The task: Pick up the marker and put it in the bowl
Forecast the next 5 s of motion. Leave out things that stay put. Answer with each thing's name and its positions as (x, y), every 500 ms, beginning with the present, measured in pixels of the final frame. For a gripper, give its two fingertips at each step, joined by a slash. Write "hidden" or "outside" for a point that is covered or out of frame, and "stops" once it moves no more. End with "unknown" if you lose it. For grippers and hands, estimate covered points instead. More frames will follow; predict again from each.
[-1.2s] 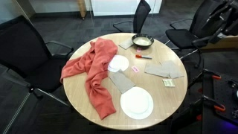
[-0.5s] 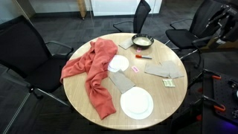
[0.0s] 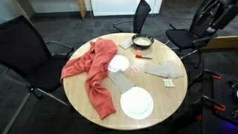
gripper: (196, 25)/(201, 36) (183, 24)/(186, 33) (171, 29)/(173, 38) (168, 30)/(169, 39) (166, 33)/(167, 41) (161, 39)/(161, 47) (155, 44)/(156, 52) (149, 47)/(149, 54) (146, 48)/(146, 56) (145, 50)/(144, 58) (144, 52)/(143, 59)

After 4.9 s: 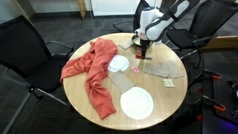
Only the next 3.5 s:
marker with red cap: (144, 57) (144, 57) (142, 57) (140, 47) (139, 36) (143, 34) (143, 35) (141, 39)
gripper: (144, 52)/(143, 59) (143, 55)/(143, 59) (142, 56)/(142, 58) (137, 47)/(137, 49) (138, 35)/(136, 36) (143, 33)/(142, 33) (144, 35)/(142, 36) (143, 36)/(140, 36)

